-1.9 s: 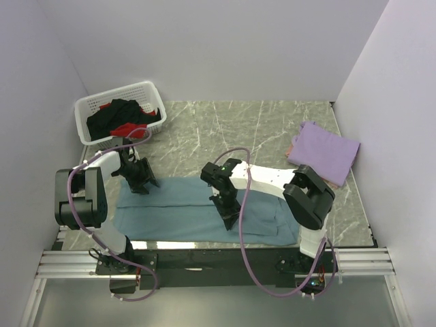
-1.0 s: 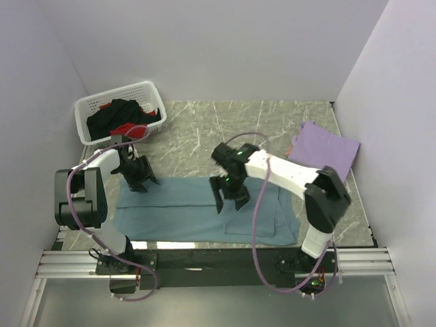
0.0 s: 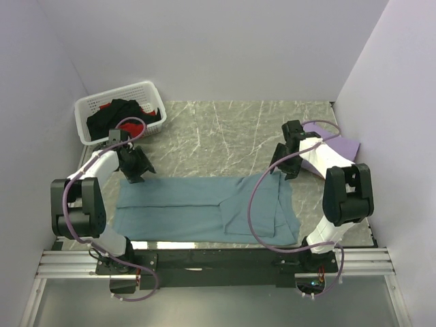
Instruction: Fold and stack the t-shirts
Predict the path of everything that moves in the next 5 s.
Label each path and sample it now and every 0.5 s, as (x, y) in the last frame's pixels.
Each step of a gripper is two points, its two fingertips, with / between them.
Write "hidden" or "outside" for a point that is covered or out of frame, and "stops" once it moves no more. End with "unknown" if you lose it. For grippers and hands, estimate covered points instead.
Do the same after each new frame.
robot's left gripper: (144, 180)/(155, 172) (142, 183)/(152, 175) (139, 185)/(149, 177) (138, 186)/(147, 177) (135, 188)/(144, 179) (132, 184)/(143, 172) (161, 169)/(173, 163) (211, 195)/(223, 196) (220, 218)/(231, 220) (221, 226)/(230, 227) (225, 228)/(227, 229)
robot's right gripper: (272, 173)/(285, 178) (275, 171)/(282, 175) (277, 172)/(278, 172) (281, 176)/(281, 176) (285, 179)/(285, 179) (281, 170)/(290, 174) (273, 185)/(282, 188) (270, 225)/(278, 228) (267, 234)/(275, 236) (268, 235)/(272, 236) (270, 235)/(270, 235)

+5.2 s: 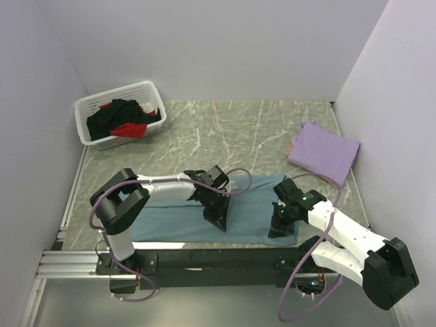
blue-grey t-shirt: (206, 210) (206, 211) (206, 211) (206, 211) (206, 211) (206, 211) (206, 211) (207, 209) (206, 202) (200, 191) (200, 188)
robot's left gripper: (225, 230)/(225, 230) (222, 232)/(222, 232) (221, 231)/(221, 231) (218, 231)/(219, 231) (217, 229)/(217, 229) (210, 221)/(219, 222) (189, 191)/(198, 189) (179, 198)/(188, 196) (175, 190)/(185, 186) (162, 185)/(172, 181) (159, 193)/(168, 188)
robot's right gripper: (269, 236)/(269, 236) (266, 239)/(266, 239) (261, 241)/(261, 241) (262, 242)/(262, 242) (266, 242)/(266, 242) (261, 227)/(273, 231) (254, 213)/(266, 216) (247, 191)/(257, 193) (238, 173)/(248, 174) (231, 148)/(240, 150) (232, 137)/(242, 139)

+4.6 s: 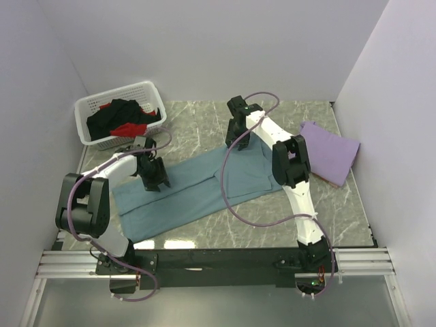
blue-grey t-shirt: (199, 188) (200, 188) (202, 191) (202, 188) (202, 185) (204, 184) (204, 184) (207, 181) (210, 179) (218, 173) (219, 173)
robot's left gripper: (160, 190)/(170, 186) (160, 193)/(168, 188) (161, 199)/(169, 194) (171, 205)/(178, 200) (185, 210)/(193, 206) (181, 192)/(189, 187) (167, 218)/(176, 213) (173, 221)/(180, 217) (192, 221)/(199, 217) (222, 216)/(230, 214) (217, 200)/(226, 198)
robot's right gripper: (229, 147)/(239, 149) (235, 139)/(245, 141) (239, 169)/(249, 172) (237, 161)/(246, 163) (232, 146)/(240, 149) (236, 140)/(244, 142) (236, 156)/(245, 158) (234, 167)/(242, 169) (236, 154)/(244, 157) (238, 144)/(246, 147) (241, 143)/(249, 146)

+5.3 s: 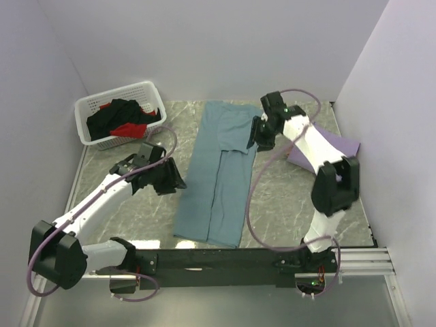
blue-grey t-shirt: (219, 173) (219, 173) (219, 173) (219, 173) (219, 173) (219, 173) (219, 173) (220, 173) (221, 174) (222, 170) (224, 161)
robot's left gripper: (176, 191)/(186, 187) (164, 203)/(174, 200) (166, 209)/(175, 205) (169, 212)/(177, 209) (170, 220)/(179, 218) (170, 229)/(176, 228) (172, 232)/(177, 231) (175, 234)/(177, 234) (178, 235)/(178, 235) (181, 226)/(181, 226) (185, 199)/(185, 199)
robot's right gripper: (247, 148)/(256, 151) (239, 222)/(249, 223) (229, 242)/(238, 242) (230, 246)/(238, 246) (236, 249)/(237, 249) (238, 249)/(238, 249) (239, 249)/(239, 249) (240, 249)/(240, 249) (241, 249)/(241, 249) (241, 236)/(241, 236) (243, 213)/(243, 213)

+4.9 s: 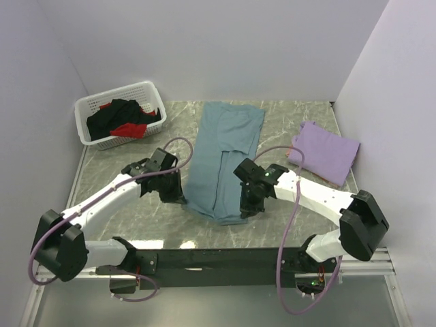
blue-grey t-shirt: (223, 161) (224, 156) (225, 151) stops
robot's left gripper: (185, 202)/(185, 202) (190, 175)/(190, 175) (195, 159)/(195, 159) (196, 150)/(196, 150) (189, 147)/(201, 141) (182, 167)/(194, 163) (176, 179)/(189, 175) (175, 182)/(187, 179) (177, 185)/(187, 182) (185, 186)/(191, 184) (188, 186)/(188, 186)
robot's right gripper: (243, 216)/(243, 216) (246, 191)/(246, 191) (251, 171)/(251, 171) (252, 160)/(252, 160) (248, 154)/(260, 158) (248, 175)/(256, 178) (244, 194)/(250, 195) (247, 196)/(248, 197) stops

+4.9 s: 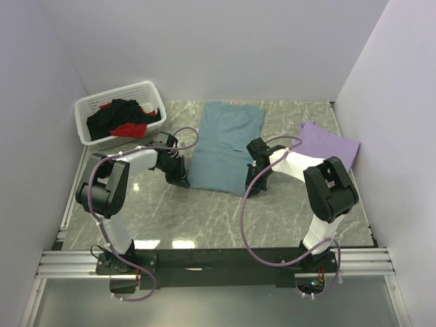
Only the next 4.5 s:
blue-grey t-shirt: (225, 148) (224, 151) (222, 161) (223, 163) (224, 157) (224, 153) (225, 151) (225, 149) stops
robot's left gripper: (189, 186)/(189, 186) (185, 186)/(185, 186) (181, 194)/(181, 194) (181, 186)/(181, 186) (192, 156)/(192, 156) (195, 132)/(195, 132) (200, 128)/(200, 128) (195, 124)/(204, 119) (189, 132)/(201, 127) (190, 142)/(201, 139)
robot's right gripper: (246, 197)/(246, 197) (247, 198)/(247, 198) (248, 207)/(248, 207) (250, 205)/(250, 205) (253, 173)/(253, 173) (254, 146)/(254, 146) (258, 139)/(258, 139) (253, 130)/(261, 133) (246, 144)/(262, 151) (246, 154)/(260, 162)

